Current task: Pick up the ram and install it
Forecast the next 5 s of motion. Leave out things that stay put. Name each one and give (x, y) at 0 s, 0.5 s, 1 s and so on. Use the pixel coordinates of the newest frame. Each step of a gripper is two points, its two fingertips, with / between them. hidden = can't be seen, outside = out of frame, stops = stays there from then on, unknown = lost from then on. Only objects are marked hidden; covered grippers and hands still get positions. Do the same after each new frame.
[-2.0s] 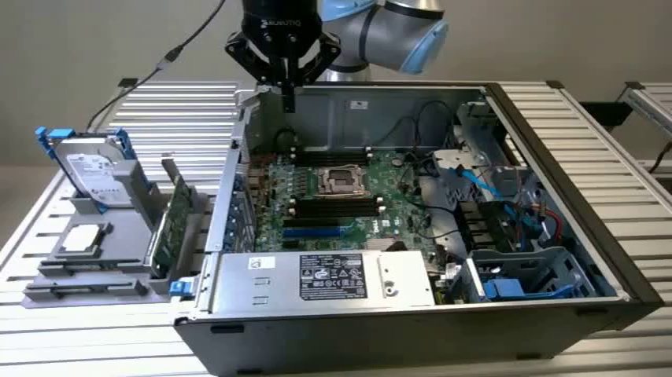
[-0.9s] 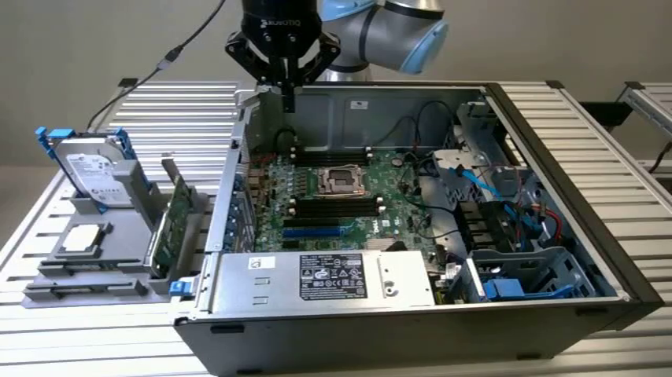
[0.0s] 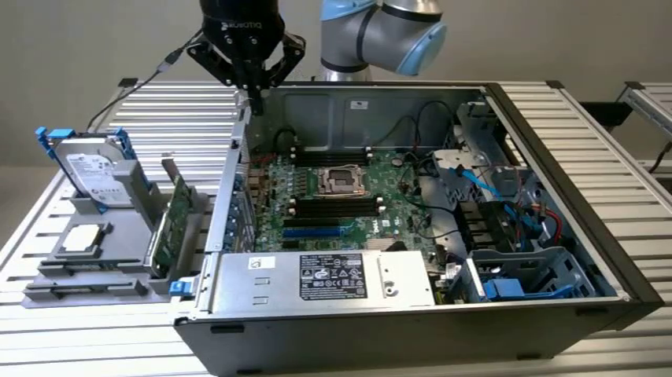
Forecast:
gripper: (257, 111)/(256, 111) (227, 115)/(226, 115) (206, 117)/(206, 117) (188, 119)/(187, 119) (169, 124)/(169, 124) (152, 130)/(151, 130) (138, 137)/(138, 137) (126, 144)/(126, 144) (114, 152)/(114, 152) (103, 159)/(102, 159) (91, 166)/(91, 166)

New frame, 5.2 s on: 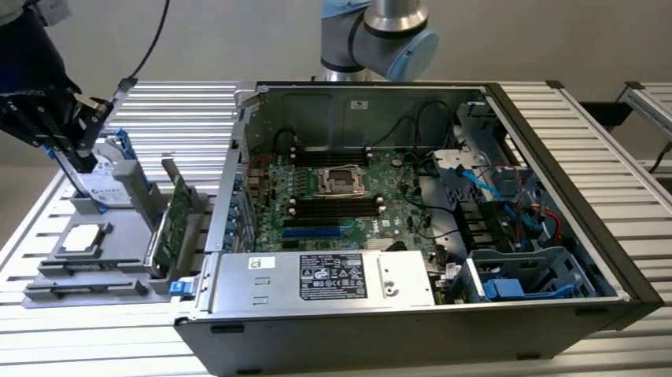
gripper: (87, 170)/(87, 170) (77, 180)/(77, 180) (66, 191)/(66, 191) (64, 192)/(63, 192) stops

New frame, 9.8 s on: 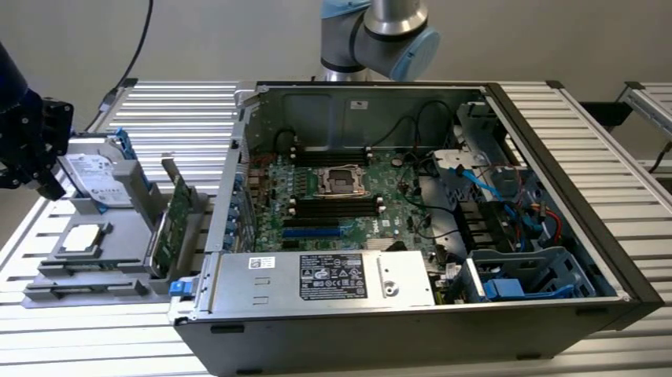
gripper: (53, 197)/(53, 198) (53, 198)/(52, 198) (52, 198)/(52, 199) (52, 199)/(52, 199) (52, 200)/(52, 200) (51, 200)/(51, 200) (54, 196)/(48, 205) (55, 201)/(46, 215) (54, 212)/(45, 226) (54, 222)/(45, 237) (55, 231)/(46, 246)

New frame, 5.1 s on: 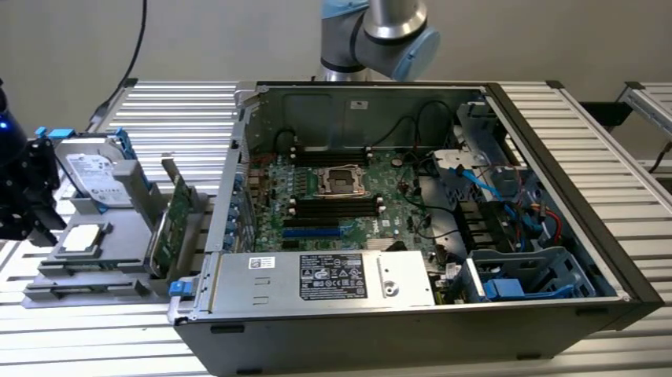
gripper: (55, 232)/(47, 247) (56, 239)/(48, 254) (59, 244)/(51, 259) (63, 249)/(56, 264) (66, 254)/(59, 268) (70, 258)/(63, 272) (73, 262)/(67, 277) (76, 267)/(69, 282) (78, 273)/(72, 287) (81, 278)/(75, 292) (84, 281)/(79, 295)

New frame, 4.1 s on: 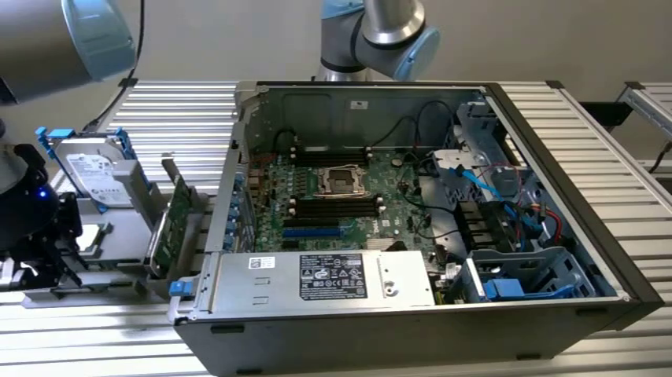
gripper: (79, 274)/(72, 288) (82, 278)/(76, 293) (85, 282)/(79, 296) (89, 283)/(84, 297) (93, 284)/(88, 298) (94, 285)/(88, 299) (94, 286)/(88, 299) (93, 286)/(89, 299) stops

